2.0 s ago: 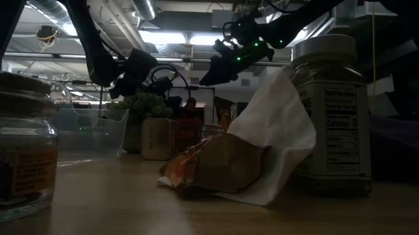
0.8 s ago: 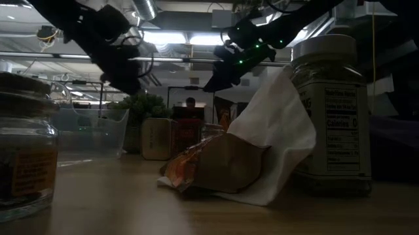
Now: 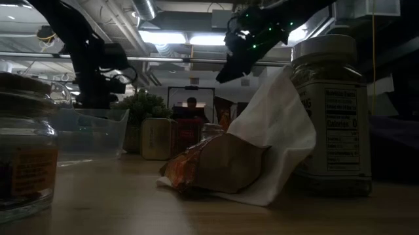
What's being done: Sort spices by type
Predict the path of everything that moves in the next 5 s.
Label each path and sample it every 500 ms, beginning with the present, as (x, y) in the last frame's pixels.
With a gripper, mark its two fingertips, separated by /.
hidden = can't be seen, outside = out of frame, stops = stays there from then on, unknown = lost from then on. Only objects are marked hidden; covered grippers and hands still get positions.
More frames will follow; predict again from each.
small reddish-brown spice jar: hidden hidden hidden (105, 95) (148, 76) (186, 88) (203, 102) (207, 106) (208, 111) (206, 118) (204, 127)
robot's left gripper: (100, 128)/(105, 131) (94, 144)/(97, 148) (97, 140)/(100, 143) (114, 102)/(121, 102) (160, 70)/(166, 64) (196, 75)/(202, 72) (210, 95)/(217, 93) (212, 95)/(219, 94) (212, 99)/(218, 99) (208, 106)/(215, 106) (206, 112)/(212, 113)
robot's right gripper: (217, 78)/(221, 81) (230, 52)/(232, 56) (237, 45)/(240, 48) (242, 53)/(247, 55) (238, 63)/(243, 65) (226, 70)/(233, 72) (215, 88)/(222, 89) (212, 91)/(219, 92) (210, 90)/(217, 92) (212, 91)/(219, 92) (210, 84)/(217, 86)

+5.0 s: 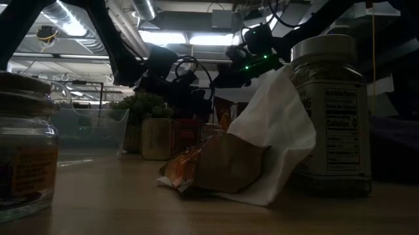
small pale spice bottle: hidden hidden hidden hidden hidden hidden hidden hidden (151, 100) (132, 67) (87, 57)
robot's left gripper: (206, 112)/(212, 113) (203, 114)/(211, 115) (201, 98)/(210, 99) (167, 88)/(177, 88) (144, 103)/(154, 103) (137, 111)/(148, 112) (139, 114)/(149, 115) (143, 121)/(151, 122) (149, 98)/(156, 99) (142, 45)/(146, 40) (74, 50)/(76, 39)
robot's right gripper: (210, 84)/(217, 86) (211, 86)/(218, 87) (214, 85)/(221, 86) (232, 72)/(239, 73) (254, 48)/(259, 50) (265, 39)/(270, 42) (266, 40)/(270, 42) (267, 43)/(272, 45) (268, 44)/(272, 47) (264, 36)/(265, 43) (257, 56)/(258, 62)

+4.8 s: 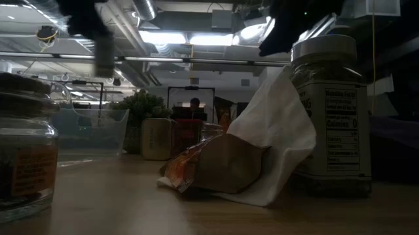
small pale spice bottle: (104, 55) (62, 60) (19, 64) (24, 76) hidden hidden hidden hidden hidden hidden hidden
robot's left gripper: (104, 45)/(106, 37) (46, 46)/(48, 33) (30, 60)/(35, 54) (28, 68)/(37, 68) (6, 80)/(25, 85) outside/(16, 98) outside/(10, 88) (1, 67)/(23, 67) (31, 48)/(47, 41) (50, 43)/(65, 35) (62, 46)/(76, 40)
robot's right gripper: (259, 49)/(260, 55) (256, 59)/(257, 65) (256, 59)/(257, 65) (256, 59)/(257, 65) (256, 59)/(257, 65) (256, 59)/(257, 65) (256, 56)/(255, 62) (249, 64)/(244, 69) (232, 84)/(224, 83) (226, 109)/(218, 108) (227, 122)/(219, 120)

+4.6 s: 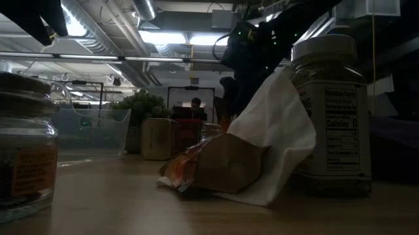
brown and orange spice pouch: (225, 121) (226, 118) (227, 114) (247, 83) (293, 30) (392, 3) hidden hidden hidden hidden hidden
robot's left gripper: (52, 44)/(67, 36) (68, 46)/(81, 39) (93, 50)/(105, 45) (117, 52)/(127, 53) (158, 45)/(167, 44) (171, 42)/(178, 39) (171, 42)/(179, 38) (177, 58)/(187, 53) (168, 84)/(181, 81) (163, 104)/(178, 104) (157, 107)/(176, 105)
robot's right gripper: (227, 114)/(218, 112) (226, 121)/(220, 120) (231, 123)/(230, 123) (249, 81)/(249, 81) (302, 26)/(302, 26) outside outside outside outside outside outside

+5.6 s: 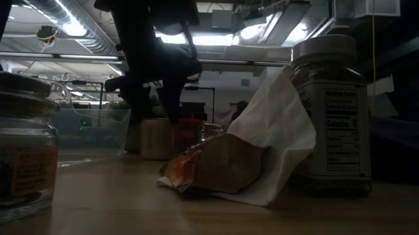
red and gold spice tin: (159, 139) (160, 139) (162, 131) (164, 102) (166, 59) (167, 16) (167, 5) (166, 2) hidden hidden hidden
robot's left gripper: (155, 125)/(175, 125) (160, 132)/(177, 134) (163, 131)/(173, 133) (175, 88)/(184, 85) (164, 37)/(172, 31) (165, 5)/outside outside outside outside outside outside
robot's right gripper: outside outside outside outside outside (281, 9)/(285, 5) (225, 13)/(225, 16) (197, 4)/(199, 10) outside outside outside

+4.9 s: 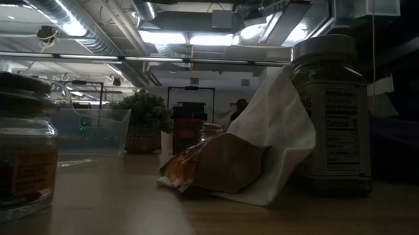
red and gold spice tin: hidden hidden hidden (95, 96) (100, 112) (101, 119) (101, 126) (104, 133) (107, 133) (109, 132) (111, 132)
clear plastic bin: (77, 133) (77, 133) (77, 133) (79, 133) (81, 133) (82, 133) (84, 133) (86, 133) stops
robot's left gripper: outside (101, 15)/(107, 2) (81, 82)/(90, 74) (94, 108)/(102, 105) (93, 109)/(101, 107) (90, 121)/(99, 120) (96, 122)/(106, 121) (95, 122)/(105, 121) (101, 124)/(114, 124) (104, 133)/(114, 132) (111, 122)/(121, 119)

